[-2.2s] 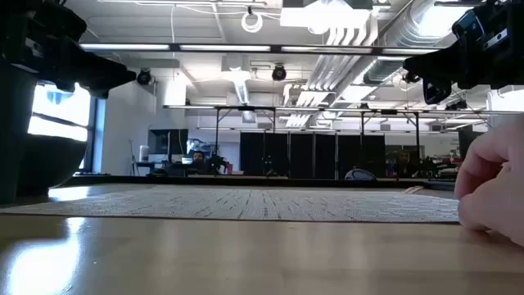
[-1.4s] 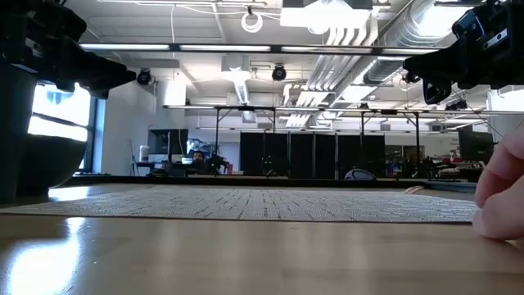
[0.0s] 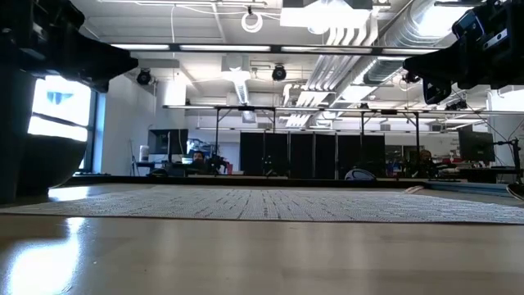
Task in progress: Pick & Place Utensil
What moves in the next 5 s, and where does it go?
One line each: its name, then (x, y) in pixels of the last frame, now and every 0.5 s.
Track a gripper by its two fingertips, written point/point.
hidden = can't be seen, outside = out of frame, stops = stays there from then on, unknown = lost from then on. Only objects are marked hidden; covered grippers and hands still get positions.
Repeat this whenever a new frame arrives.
dark tall cup: (3, 134) (3, 134) (3, 134) (3, 134) (3, 134) (3, 134) (3, 134) (3, 134) (3, 134) (3, 134) (28, 146)
robot's left gripper: (138, 63)/(131, 56) (134, 48)/(132, 40) (145, 57)/(140, 41) (146, 41)/(136, 2) outside outside outside outside outside outside (11, 111)/outside

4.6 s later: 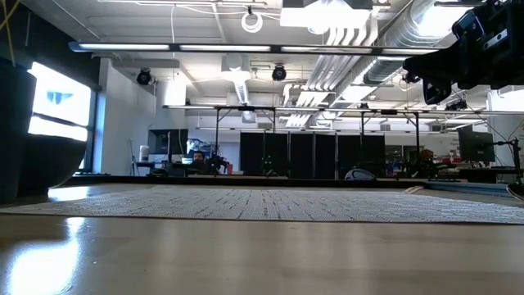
dark tall cup: (4, 134) (34, 149) (57, 160) (51, 163) (47, 163) (28, 160) (20, 161) (5, 157) (6, 155) (34, 72) (295, 61)
robot's left gripper: outside (15, 108)/outside (8, 130)/outside (53, 101)/outside (53, 175)/outside (38, 165)/outside (18, 177)/outside (18, 178)/outside (22, 180)/outside (68, 104)/outside (313, 45)/(325, 22)

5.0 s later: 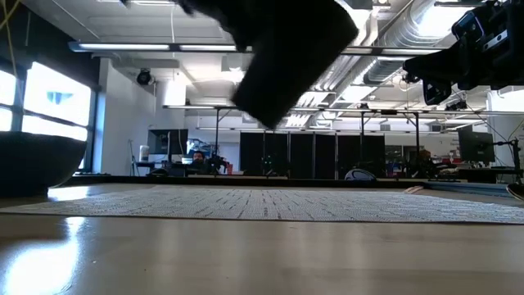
dark tall cup: (295, 61) (326, 93) (357, 125) (381, 150) (378, 153) (376, 155) stops
robot's left gripper: (313, 45)/(325, 22) (350, 97)/(369, 86) (370, 120)/(391, 110) (375, 135)/(398, 125) (373, 142)/(399, 133) (375, 150)/(406, 147) (364, 151)/(396, 150) (363, 151)/(395, 151) (359, 159)/(391, 160) (324, 166)/(346, 171) (248, 132)/(253, 143)

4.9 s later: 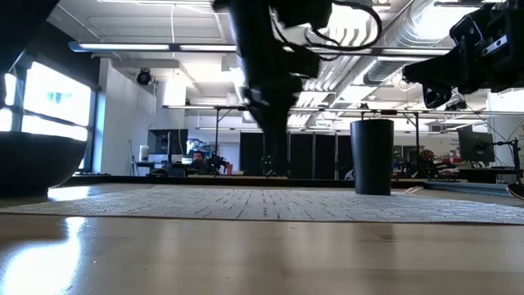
dark round bowl: (21, 163) (21, 163) (21, 163) (21, 163) (21, 163) (21, 163) (23, 163) (29, 162) (41, 158) (53, 155) (89, 141)
robot's left gripper: (272, 141)/(281, 151) (131, 105)/(119, 112) (58, 112)/(68, 116) (57, 113)/(71, 116) (66, 137)/(68, 139) (64, 148)/(56, 149) (78, 157)/(74, 156) (77, 157)/(74, 155) (76, 156)/(75, 156) (73, 155)/(73, 155) (94, 137)/(94, 137)

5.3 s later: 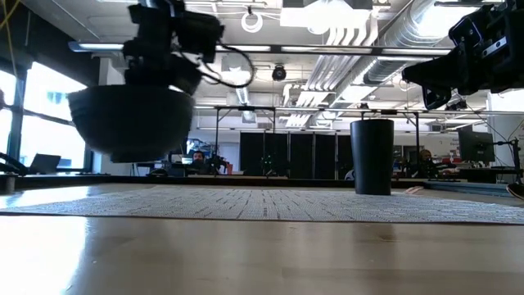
dark round bowl: (132, 122) (203, 135) (255, 146) (287, 154) (277, 158) (277, 165) stops
robot's left gripper: (136, 130)/(136, 130) (229, 136)/(229, 136) (266, 159)/(266, 159) (261, 157)/(261, 157) (249, 160)/(250, 160) (252, 163)/(252, 163) (245, 155)/(248, 152) (253, 91)/(255, 85) (260, 64)/(262, 58) (239, 85)/(240, 80) (222, 74)/(223, 68)

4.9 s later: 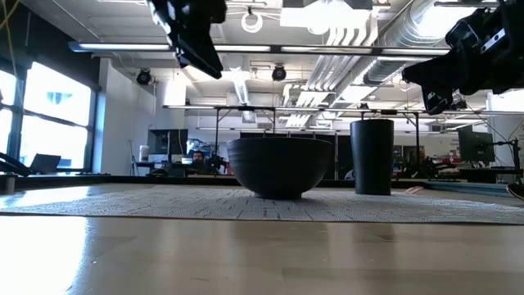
wooden chopsticks: (414, 189) (414, 189) (414, 189) (414, 189) (414, 189) (414, 189) (414, 189) (414, 189) (414, 189) (417, 189) (425, 180)
robot's left gripper: (221, 76)/(222, 71) (231, 77)/(231, 70) (231, 79)/(231, 72) (231, 79)/(231, 71) (230, 80)/(229, 73) (222, 90)/(220, 83) stops
robot's right gripper: (403, 73)/(403, 73) (397, 61)/(397, 61) (394, 69)/(394, 69) (396, 81)/(396, 81) (399, 117)/(399, 117) (402, 148)/(402, 148) (402, 170)/(413, 172) (404, 178)/(419, 179) (405, 188)/(417, 191) (415, 195)/(418, 195) (410, 177)/(410, 177)

